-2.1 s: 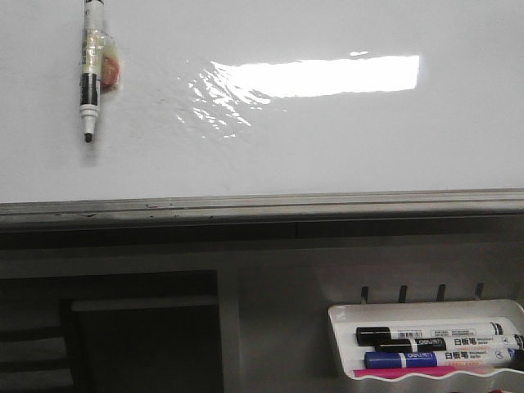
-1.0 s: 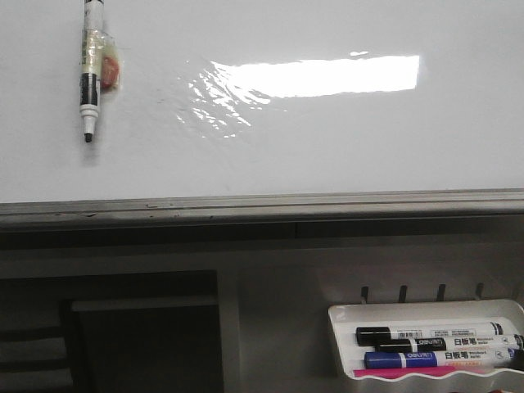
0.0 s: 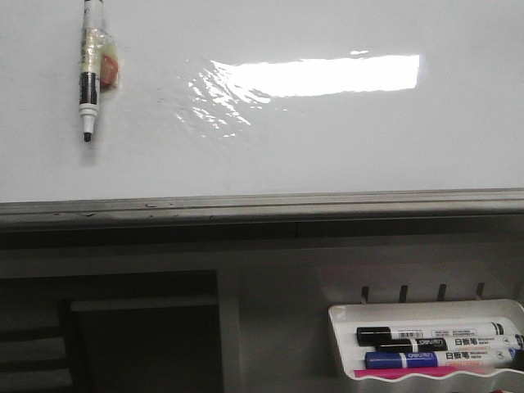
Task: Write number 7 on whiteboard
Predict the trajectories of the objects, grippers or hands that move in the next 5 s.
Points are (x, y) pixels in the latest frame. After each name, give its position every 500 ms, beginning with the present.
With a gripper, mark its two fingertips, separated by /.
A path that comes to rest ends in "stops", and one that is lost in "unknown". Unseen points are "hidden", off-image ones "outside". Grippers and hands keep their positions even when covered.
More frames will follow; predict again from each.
black whiteboard marker with taped red magnet: (92, 65) (92, 65) (92, 65) (92, 65) (93, 65) (94, 65) (138, 70) (216, 77) (283, 60) (350, 36) (355, 28)
left gripper: outside outside outside outside outside (108, 97)/(84, 92) (140, 117)/(115, 104) (194, 147)/(169, 121) (255, 132)/(230, 103) (321, 105)/(295, 75) (330, 96)/(290, 67)
right gripper: outside outside outside outside outside outside outside (447, 15)/(458, 0) (430, 23)/(444, 0) (408, 34)/(426, 0) (400, 16)/(409, 0)

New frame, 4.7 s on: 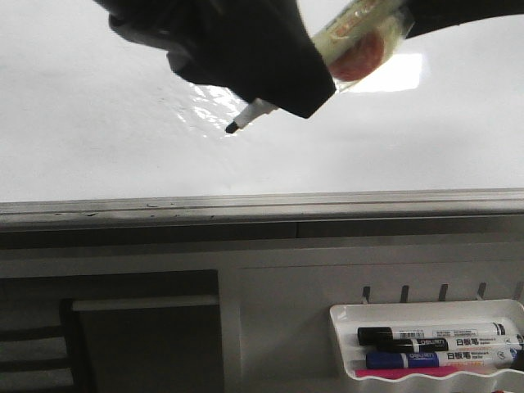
black whiteboard marker with taped red magnet: (352, 32) (357, 25) (388, 0) hidden hidden hidden (348, 0) (375, 102) (297, 59) (278, 27) (266, 7)
left gripper: (321, 102)/(295, 72) (336, 93)/(287, 64) outside outside outside outside outside outside outside (264, 84)/(221, 49) (261, 107)/(219, 70)
right gripper: (401, 23)/(413, 0) (400, 11)/(406, 0) outside outside outside outside outside (403, 97)/(387, 83) (341, 50)/(322, 28) (332, 7)/(319, 0) outside

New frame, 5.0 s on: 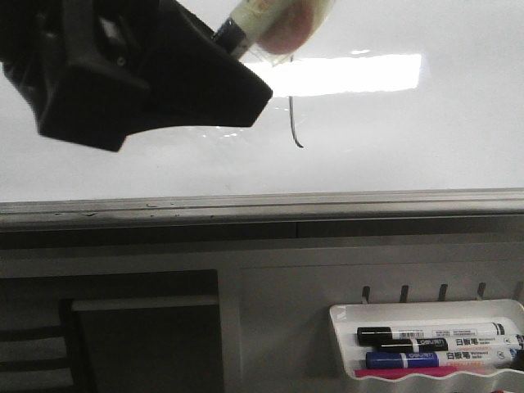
black whiteboard marker with taped red magnet: (266, 7) (188, 5) (109, 2) (70, 10) (90, 34) (110, 58) stops
left gripper: (261, 107)/(219, 70) (191, 80)/(155, 54) (121, 53)/(90, 38) (87, 47)/(60, 39) (109, 71)/(82, 64) (130, 95)/(104, 89) (131, 59)/(88, 55) (129, 20)/(70, 18) outside outside outside

